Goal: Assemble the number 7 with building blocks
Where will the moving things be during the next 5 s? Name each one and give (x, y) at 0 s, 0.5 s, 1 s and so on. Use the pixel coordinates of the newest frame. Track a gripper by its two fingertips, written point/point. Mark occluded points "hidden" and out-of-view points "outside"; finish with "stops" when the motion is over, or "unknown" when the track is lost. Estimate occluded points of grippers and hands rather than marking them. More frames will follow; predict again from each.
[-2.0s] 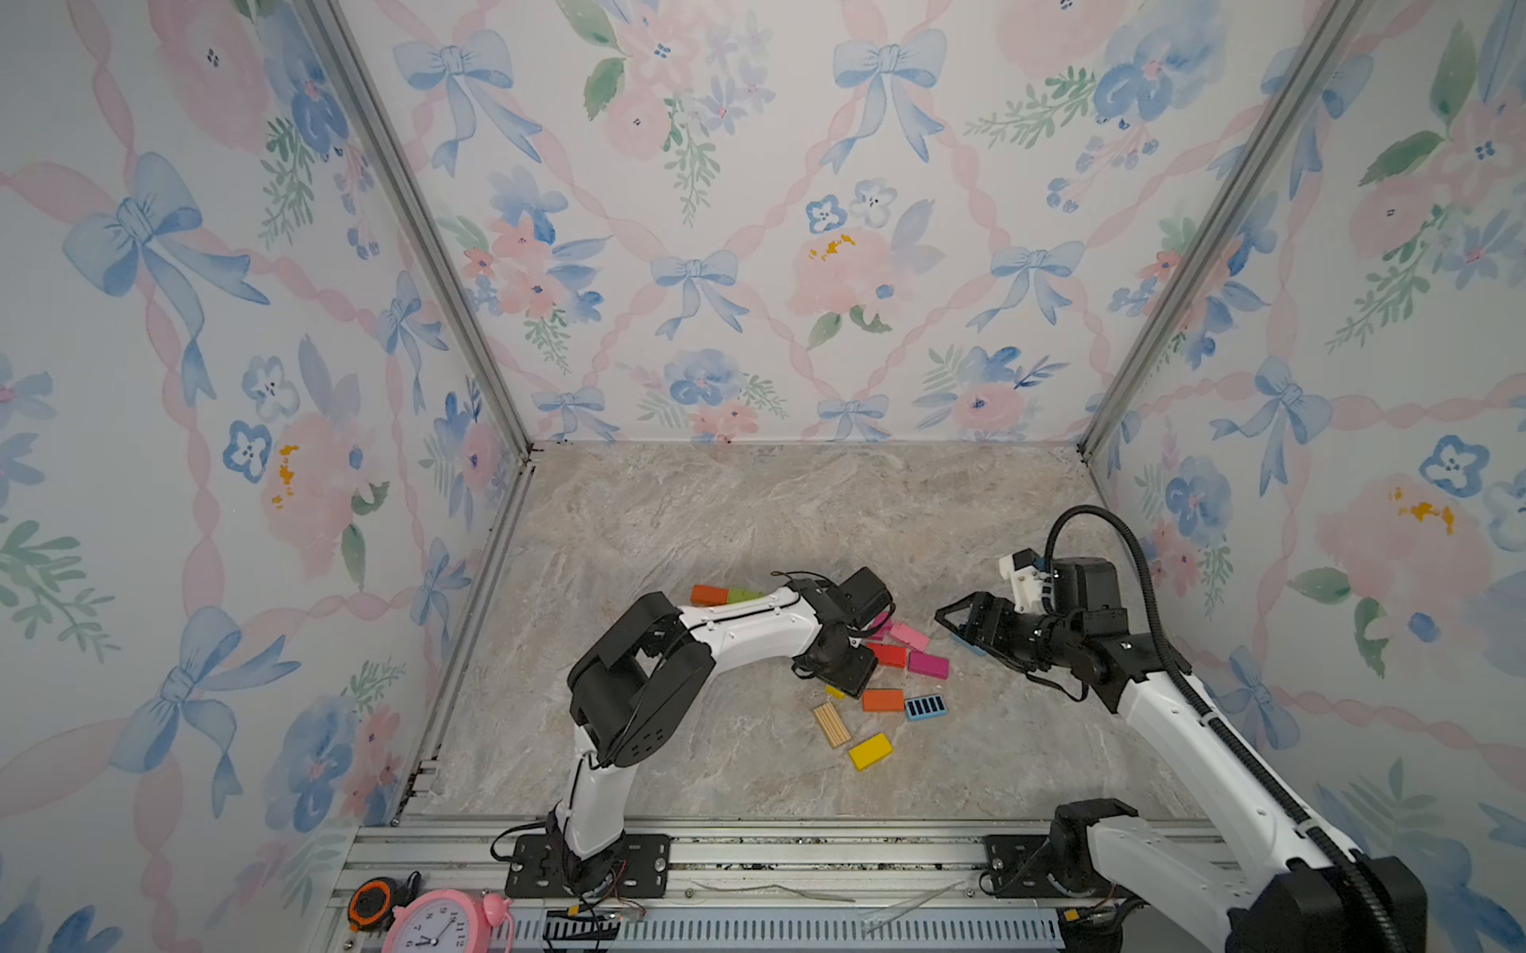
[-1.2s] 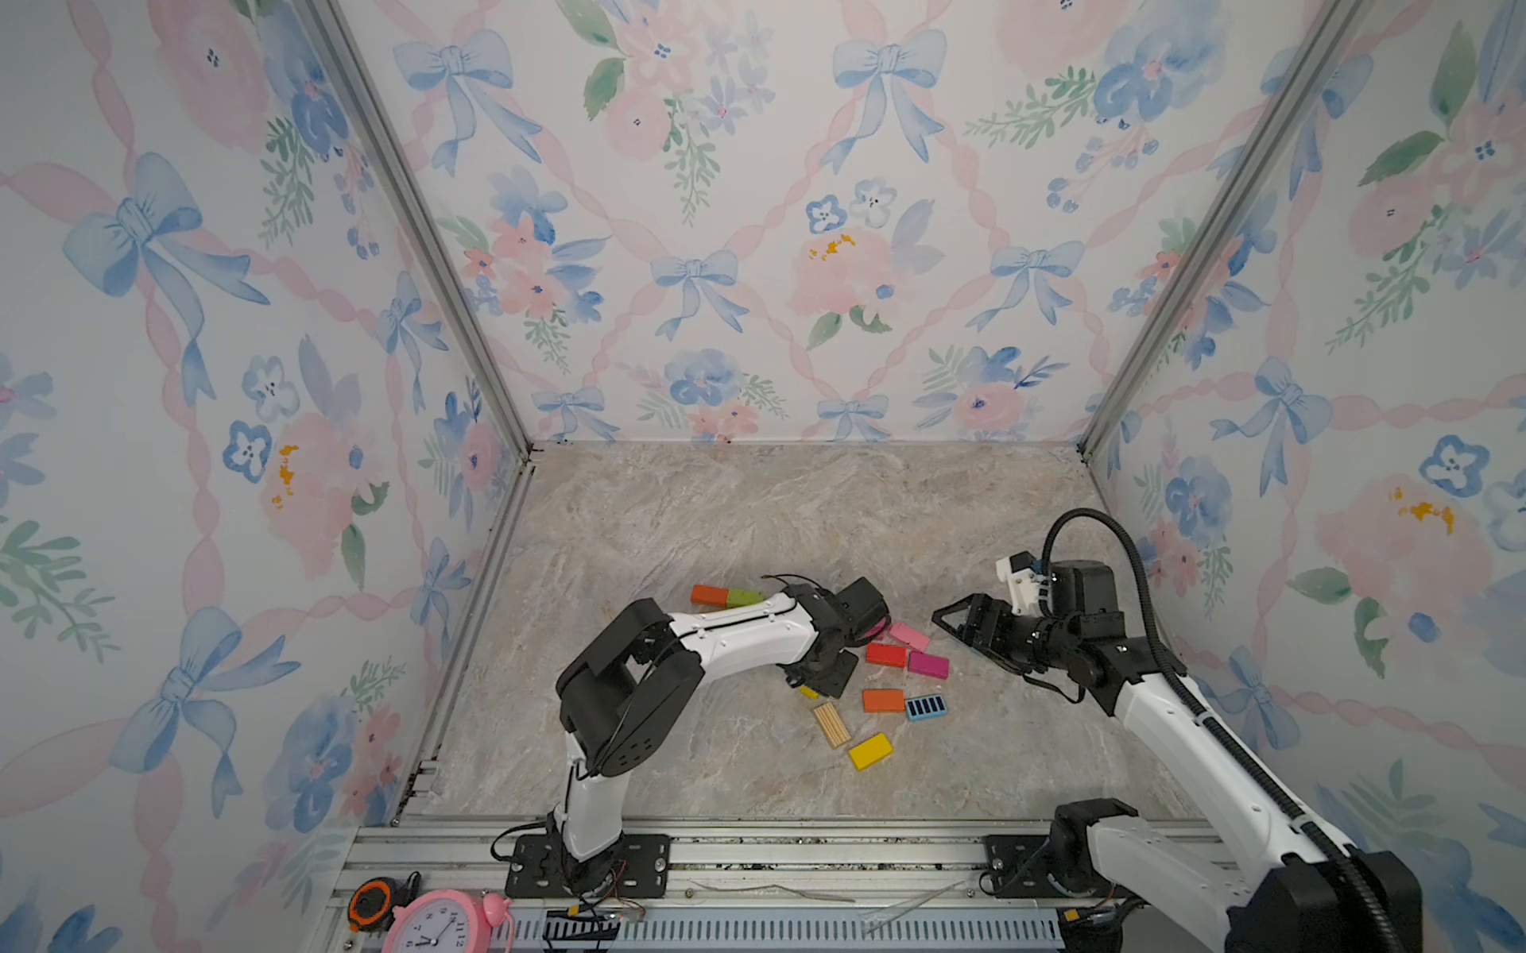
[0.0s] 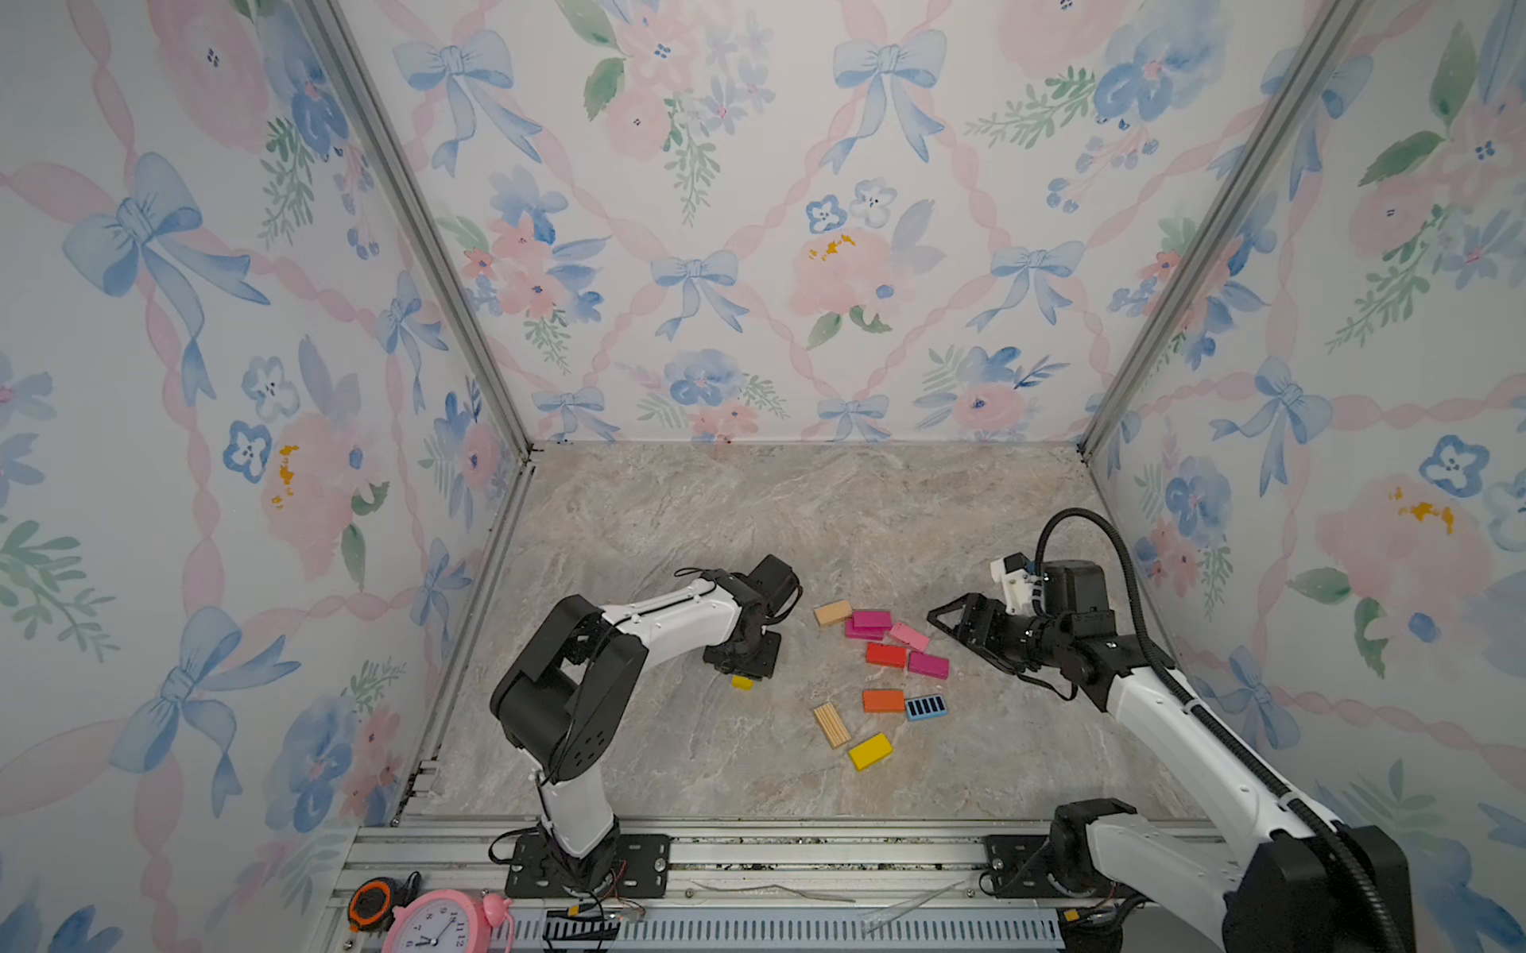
plain wooden block: (830, 722) (830, 722) (830, 722) (830, 722) (830, 722) (830, 722) (830, 722) (830, 722) (830, 722) (804, 720) (779, 717)
robot's left gripper: (739, 667)/(756, 671) (738, 662)/(755, 665) (737, 661)/(754, 664) (737, 661)/(753, 664) (735, 658)/(752, 661) (724, 654)/(759, 661) (763, 624)/(805, 640) (789, 708)/(836, 722) (809, 721)/(858, 732) (835, 719)/(872, 730) (834, 716)/(852, 724)

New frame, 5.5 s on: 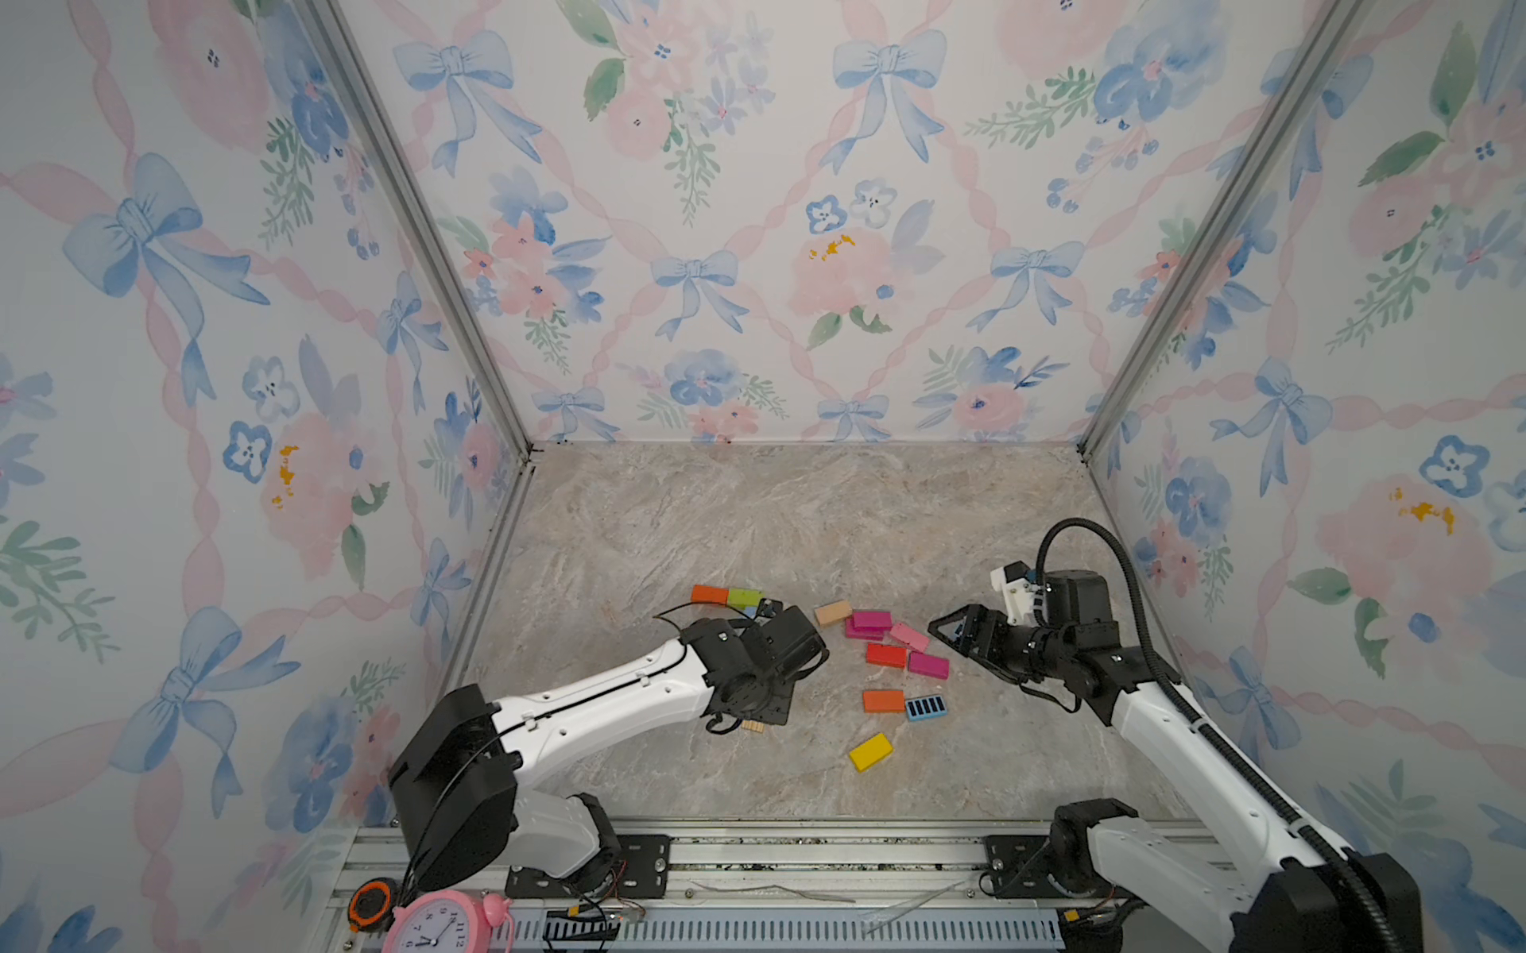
robot's left gripper: (751, 697)/(771, 701) (705, 720)/(724, 722) (723, 703)/(742, 707) (729, 692)/(747, 696) (729, 690)/(746, 693) (728, 687)/(747, 691) (720, 685)/(750, 690) (707, 682)/(760, 691) (710, 622)/(772, 633) (681, 580)/(747, 591) (665, 574)/(729, 575)
robot's right gripper: (931, 627)/(960, 643) (907, 623)/(938, 637) (909, 619)/(941, 633) (910, 618)/(943, 633) (911, 618)/(943, 632) (911, 617)/(944, 631) (911, 617)/(944, 631) (901, 620)/(934, 633) (897, 605)/(931, 616) (918, 601)/(953, 613) (928, 616)/(964, 632)

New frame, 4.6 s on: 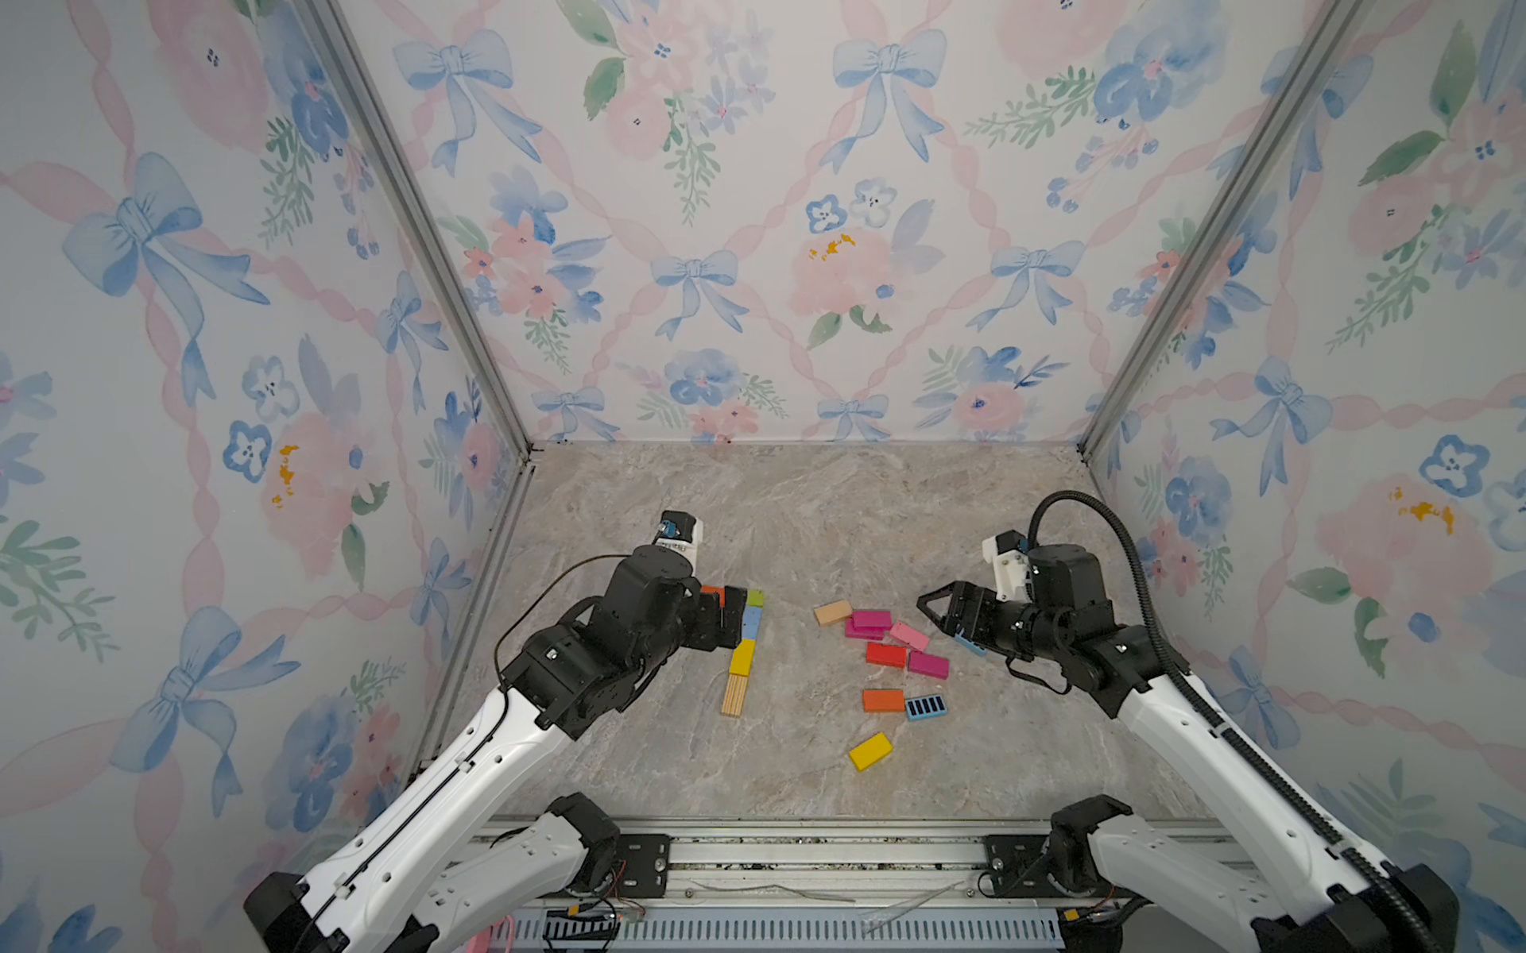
robot's left gripper: (678, 584)/(745, 594) (657, 567)/(719, 564) (648, 590)/(695, 574) (654, 593)/(700, 583) (638, 601)/(687, 590) stops
robot's right gripper: (921, 602)/(957, 615) (930, 615)/(966, 630) (932, 584)/(967, 598) (909, 563)/(947, 544) (870, 637)/(893, 591) (847, 656)/(847, 606) (845, 631)/(842, 588) (838, 629)/(834, 590) (834, 617)/(834, 589) (834, 615)/(834, 599) (807, 611)/(809, 596)

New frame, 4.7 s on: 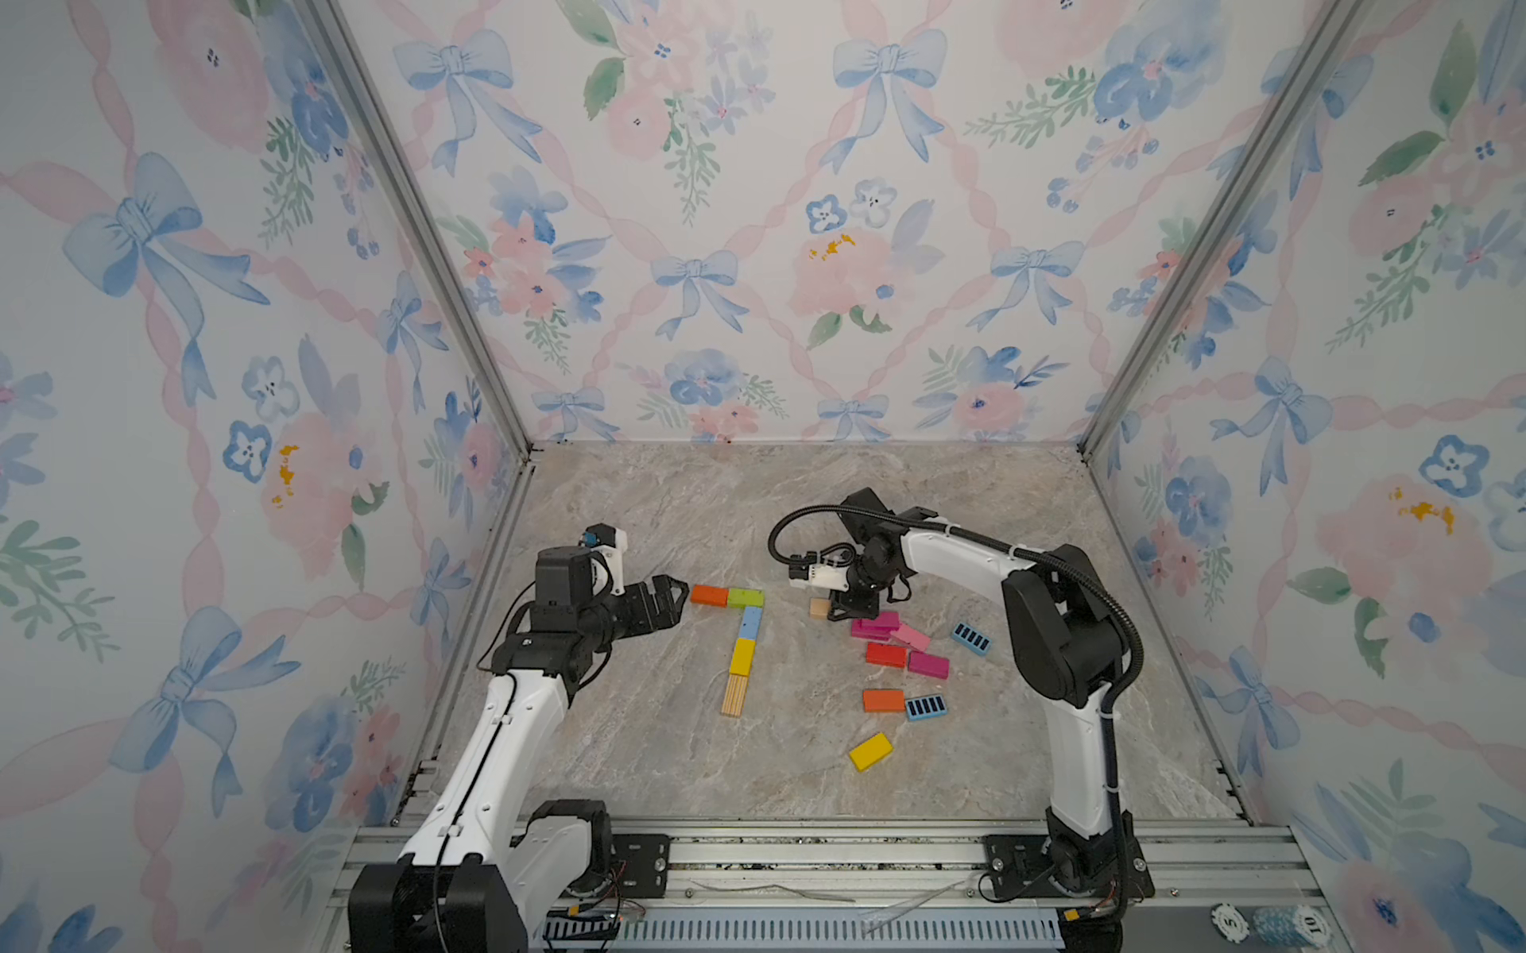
plain wooden block: (827, 608) (794, 600) stops
magenta block: (880, 619) (880, 619) (880, 619) (880, 619) (880, 619) (880, 619) (880, 619) (880, 619) (878, 619) (843, 606) (825, 606)
robot's right gripper: (829, 613)/(830, 599) (798, 607)/(800, 592) (801, 615)/(803, 601) (801, 622)/(809, 588) (828, 527)/(864, 485) (888, 547)/(920, 516) (883, 633)/(891, 588) (879, 633)/(883, 596) (878, 629)/(880, 608) (856, 607)/(859, 593) (816, 611)/(819, 597)

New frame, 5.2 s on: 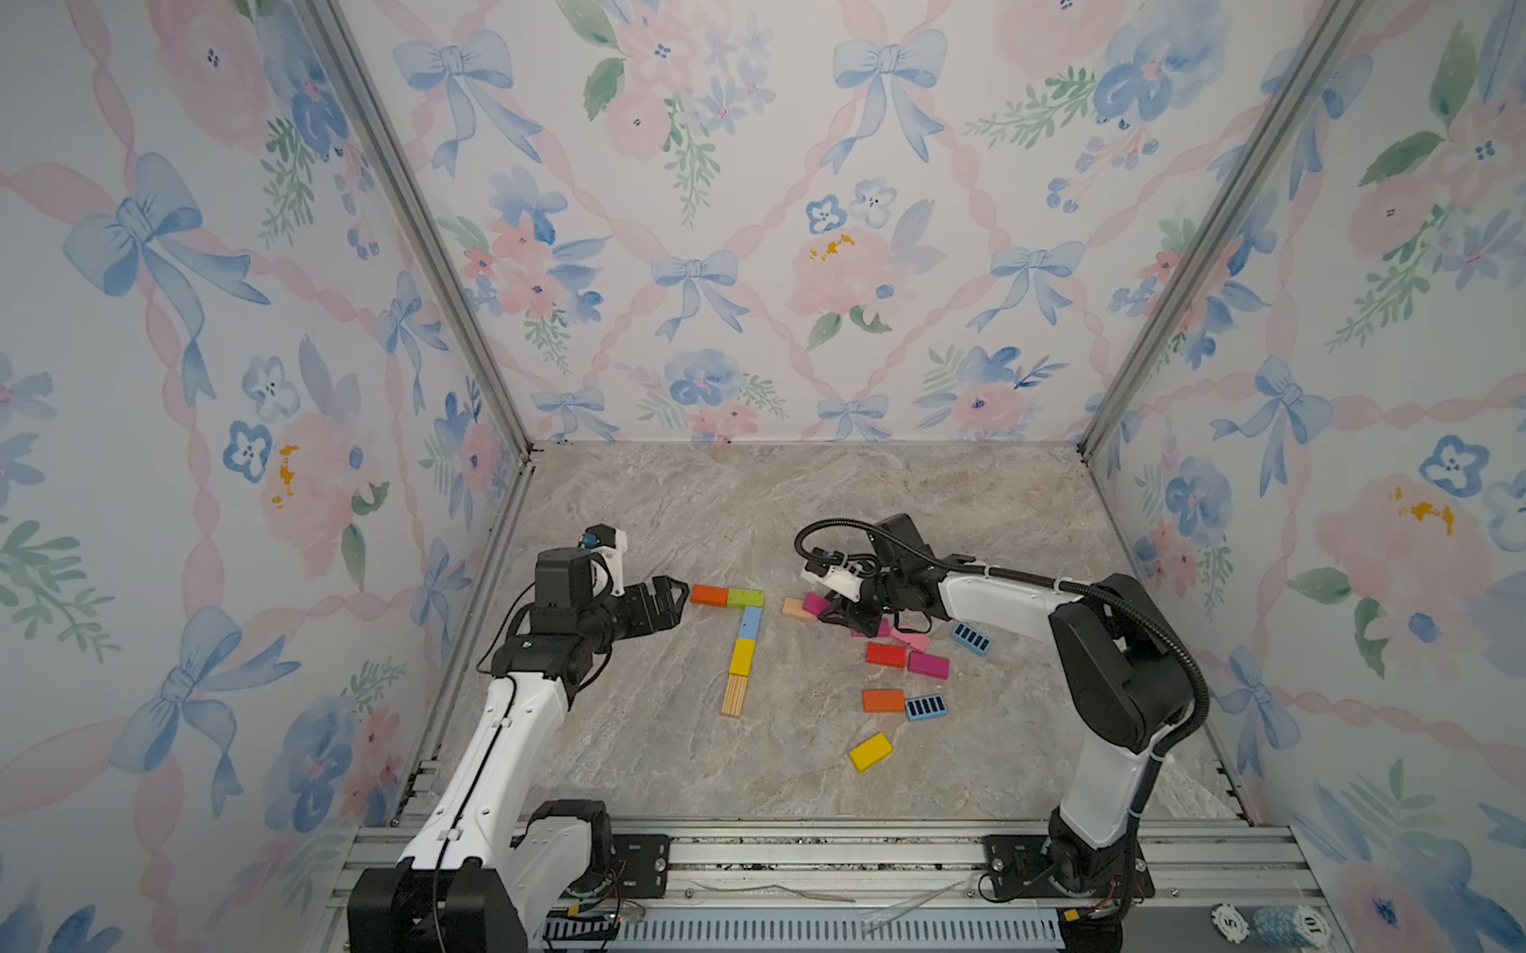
robot's right gripper: (822, 612)/(826, 599) (823, 611)/(828, 599) (832, 610)/(839, 601) (837, 618)/(844, 608) (840, 615)/(846, 603) (835, 617)/(839, 605) (833, 626)/(839, 605) (839, 627)/(848, 599) (859, 626)/(870, 600) (827, 606)/(845, 579) (795, 618)/(807, 591)

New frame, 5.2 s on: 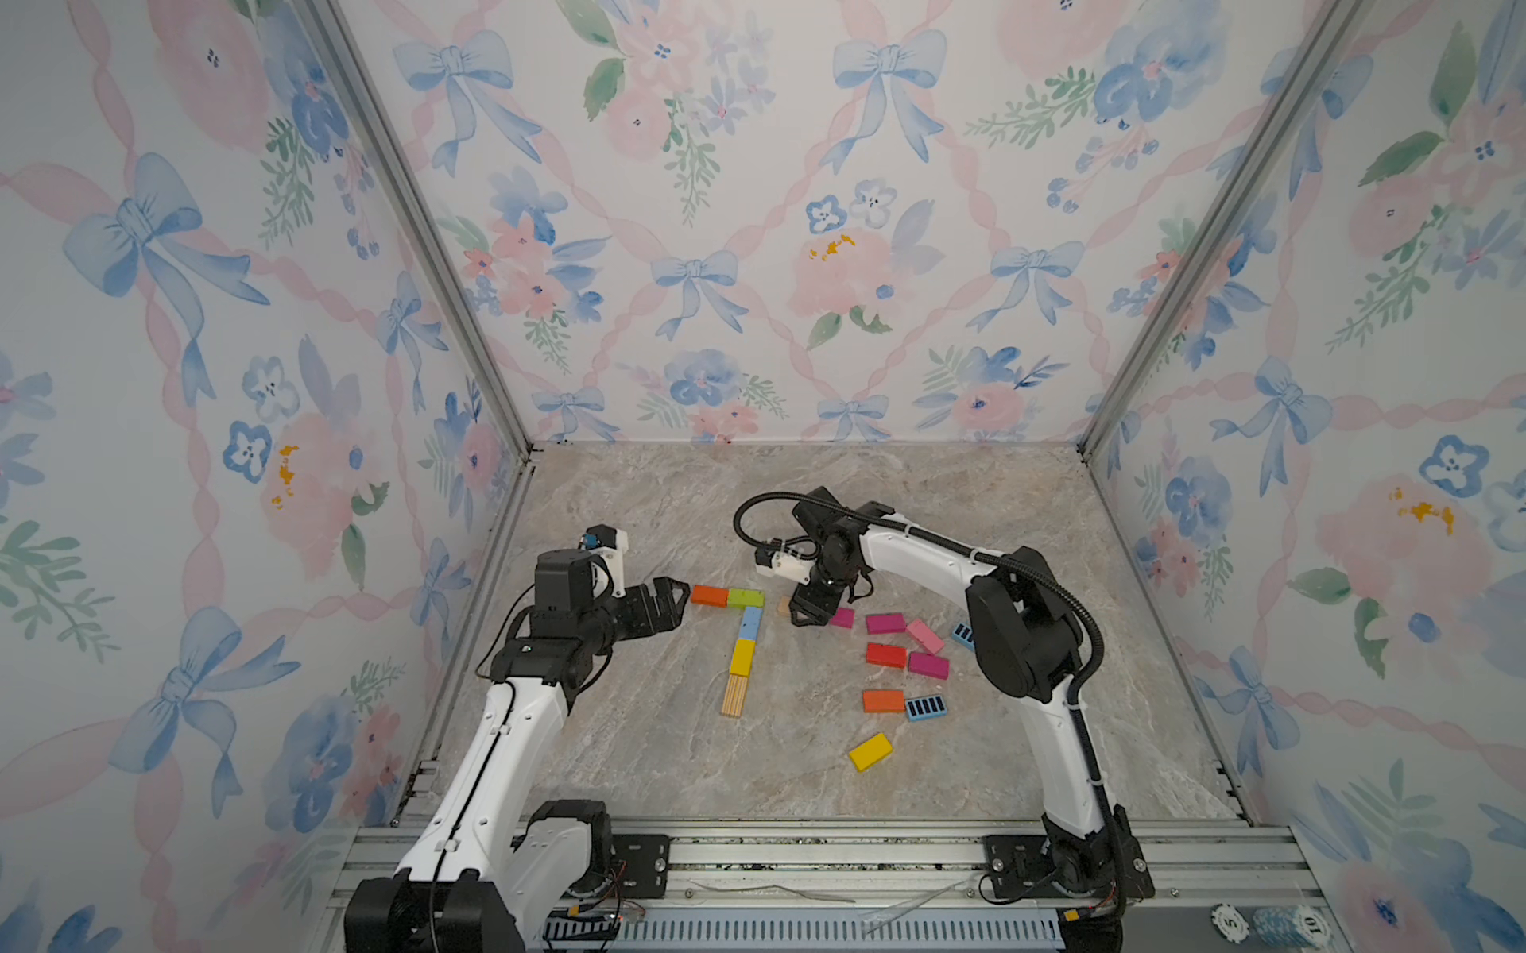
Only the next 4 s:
robot's right gripper: (794, 620)/(804, 594) (799, 616)/(805, 601) (804, 615)/(809, 602) (809, 614)/(812, 602) (813, 612)/(815, 599) (810, 610)/(812, 593) (824, 618)/(831, 584) (838, 621)/(846, 591) (842, 612)/(844, 599)

